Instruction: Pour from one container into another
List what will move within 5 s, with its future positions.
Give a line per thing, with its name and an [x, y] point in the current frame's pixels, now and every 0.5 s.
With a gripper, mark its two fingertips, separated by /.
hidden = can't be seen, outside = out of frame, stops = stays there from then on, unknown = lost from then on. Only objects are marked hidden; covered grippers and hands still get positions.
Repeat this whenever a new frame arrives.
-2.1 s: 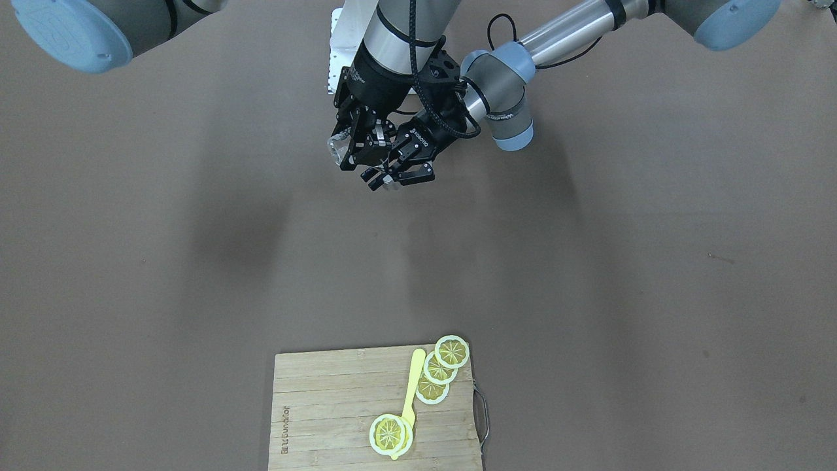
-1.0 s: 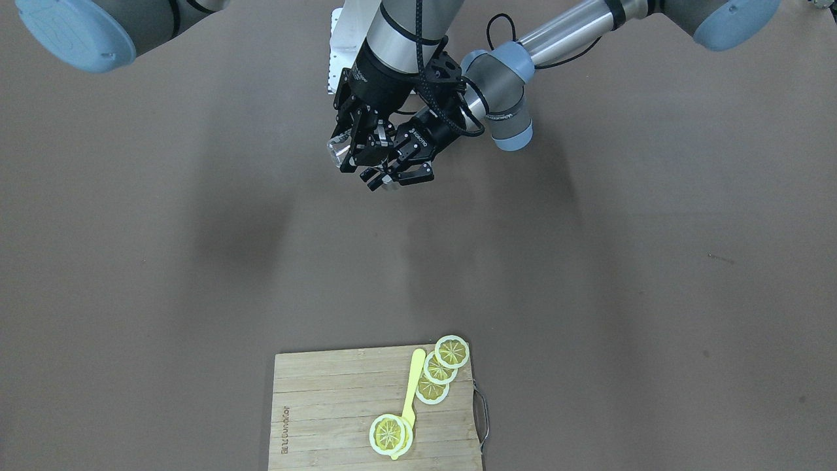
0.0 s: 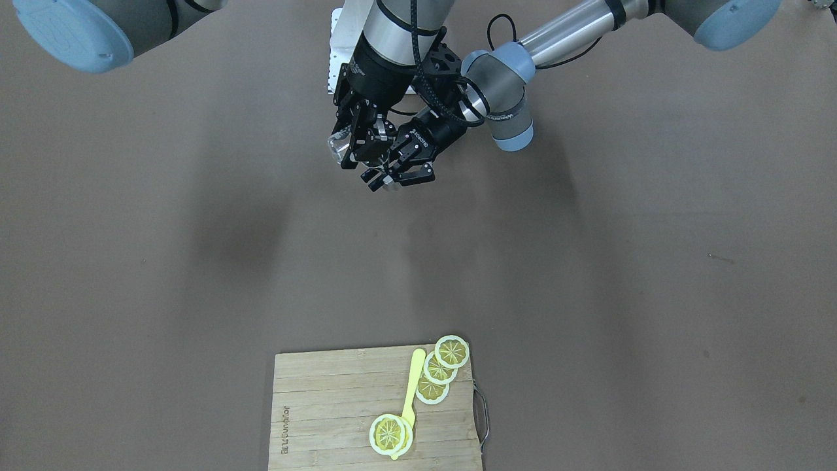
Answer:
clear glass measuring cup: [352, 147] [327, 143] [301, 139] [247, 149] [184, 162] [143, 180] [122, 202] [101, 224] [105, 243] [122, 255] [154, 254]
steel jigger: [381, 165] [382, 166] [383, 167] [386, 169] [389, 172] [397, 183] [408, 203] [419, 223] [434, 233] [448, 242] [462, 244]
robot's left gripper: [369, 190]/[363, 182] [369, 190]/[363, 183] [371, 193]/[365, 186] [375, 195]/[369, 188] [378, 197]/[372, 191] [387, 212]/[380, 205] [399, 234]/[391, 227] [418, 261]/[409, 254] [430, 273]/[420, 266] [445, 271]/[436, 265] [459, 281]/[450, 274]
robot's right gripper: [337, 142]/[346, 167] [335, 135]/[344, 159] [303, 137]/[308, 162] [240, 144]/[240, 170] [188, 163]/[182, 191] [147, 181]/[137, 209] [127, 201]/[113, 228] [123, 229]/[106, 256] [123, 251]/[105, 277] [145, 254]/[128, 279] [183, 250]/[167, 274]

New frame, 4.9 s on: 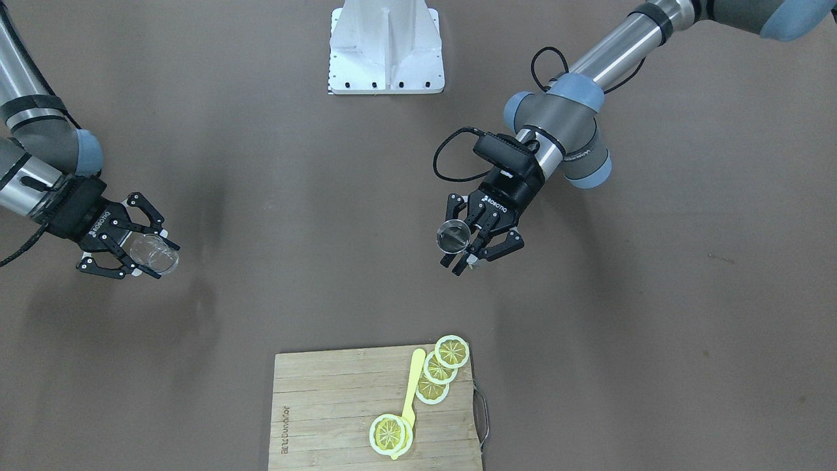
clear glass measuring cup: [152, 254] [162, 256] [173, 259] [177, 260] [179, 260] [174, 258] [168, 255] stops
steel jigger: [459, 243] [474, 247] [490, 252] [523, 248] [562, 243] [582, 231] [597, 218] [613, 205] [624, 198] [633, 194] [635, 194]
robot's left gripper: [454, 275]/[445, 269] [472, 286]/[461, 279] [485, 289]/[474, 282] [518, 299]/[506, 294] [558, 285]/[545, 281] [577, 248]/[565, 246] [601, 239]/[589, 240] [626, 233]/[615, 235] [638, 224]/[629, 228] [643, 221]/[634, 224] [646, 220]/[638, 222]
robot's right gripper: [176, 251]/[159, 275] [193, 251]/[176, 272] [195, 259]/[177, 280] [201, 263]/[184, 283] [201, 262]/[184, 282] [194, 258]/[177, 278] [183, 252]/[166, 272] [182, 251]/[163, 273] [185, 241]/[152, 278] [182, 242]/[148, 280] [163, 232]/[124, 274]

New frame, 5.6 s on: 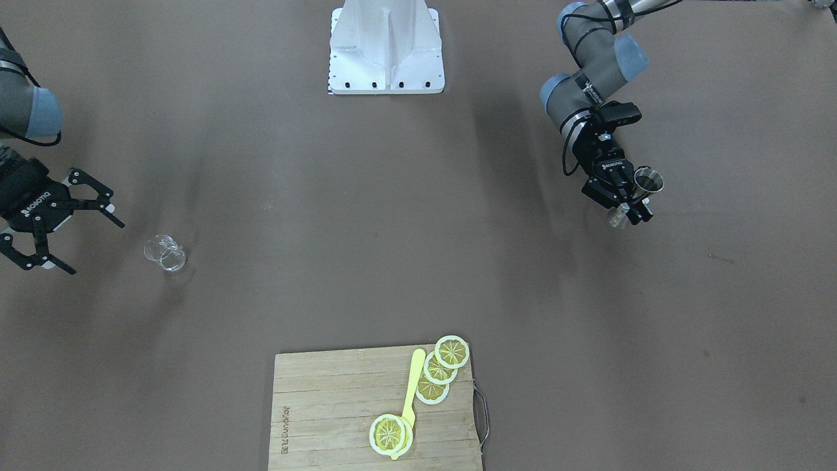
steel jigger: [638, 194] [638, 197] [637, 199] [630, 203] [621, 206] [621, 218] [620, 230] [620, 242] [613, 240] [606, 239] [601, 238]
robot's left gripper: [649, 221]/[641, 224] [650, 224]/[641, 226] [647, 225]/[638, 227] [649, 228]/[640, 231] [631, 231]/[623, 233] [626, 240]/[617, 242] [629, 261]/[620, 265] [637, 268]/[629, 272] [636, 267]/[627, 271] [621, 263]/[613, 266] [614, 260]/[606, 264]
robot's right gripper: [80, 237]/[28, 277] outside outside outside outside outside stops

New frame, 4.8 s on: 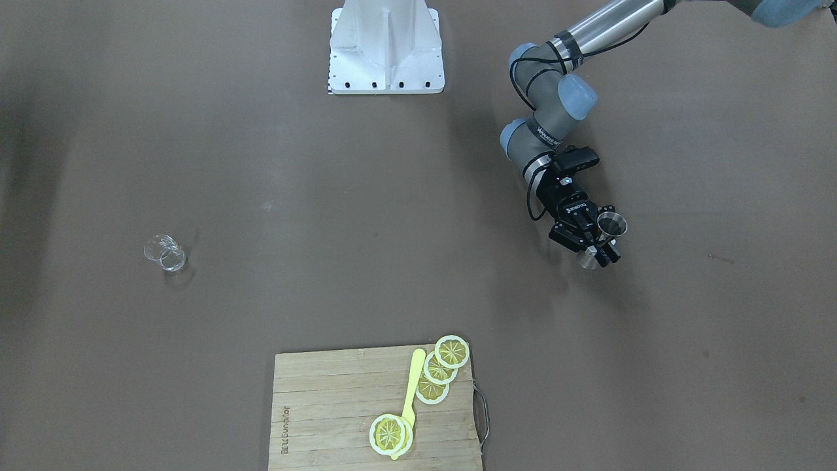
steel jigger: [603, 238] [599, 237] [592, 234] [585, 231] [581, 228] [577, 226] [574, 226] stops
robot's left gripper: [617, 261]/[608, 265] [612, 260]/[604, 263] [604, 256]/[595, 259] [597, 253]/[589, 257] [591, 250]/[582, 253] [588, 249]/[580, 252] [585, 248]/[577, 251] [586, 247]/[575, 250] [589, 242]/[566, 250] [593, 233]/[552, 246] [593, 232]/[552, 244]

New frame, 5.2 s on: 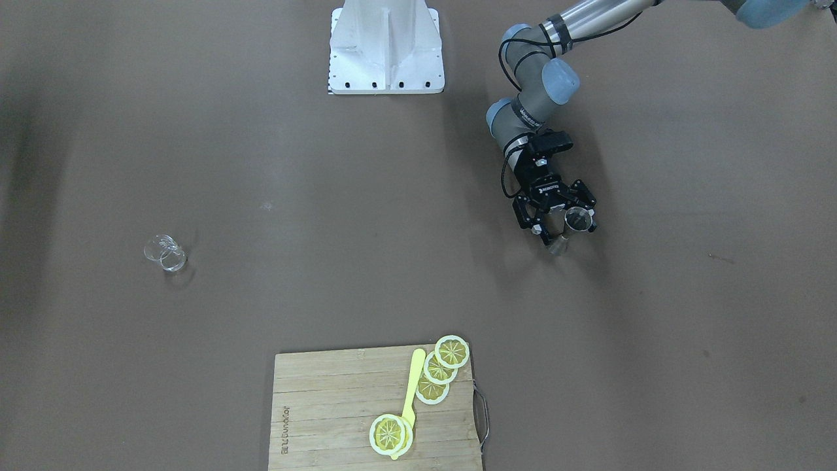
robot's left gripper: [592, 231]/[552, 244] [591, 230]/[549, 242] [589, 226]/[547, 238] [592, 215]/[550, 226] [592, 210]/[549, 221] [592, 203]/[549, 213] [608, 186]/[563, 194] [615, 168]/[568, 177] [601, 159]/[551, 170] [588, 154]/[535, 170] [587, 166]/[532, 185]

